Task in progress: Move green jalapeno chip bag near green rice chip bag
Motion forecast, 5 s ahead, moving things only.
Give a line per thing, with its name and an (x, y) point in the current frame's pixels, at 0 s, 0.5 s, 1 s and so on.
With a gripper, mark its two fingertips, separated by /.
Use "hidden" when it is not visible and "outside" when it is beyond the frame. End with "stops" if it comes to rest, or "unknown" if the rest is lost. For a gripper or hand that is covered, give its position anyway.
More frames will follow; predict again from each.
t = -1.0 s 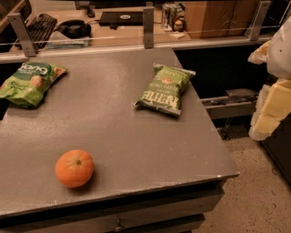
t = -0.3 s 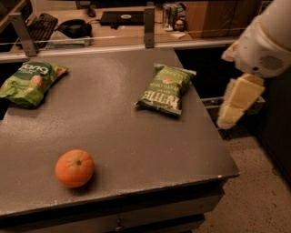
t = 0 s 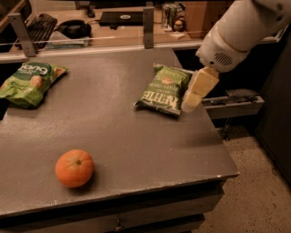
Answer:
green Kettle jalapeno chip bag: (165, 90) (165, 90) (165, 90) (163, 87) (161, 80) (162, 72) (162, 69) (144, 59) (116, 51) (90, 60) (78, 69)
robot gripper with yellow fingers: (187, 109)/(185, 105) (170, 103)/(173, 99) (159, 100)/(166, 97) (158, 94)/(164, 93) (159, 83)/(162, 84) (160, 75)/(163, 76) (160, 72)/(163, 73) (143, 61)/(146, 63) (115, 53)/(119, 55) (88, 61)/(92, 63) (75, 70)/(79, 71)

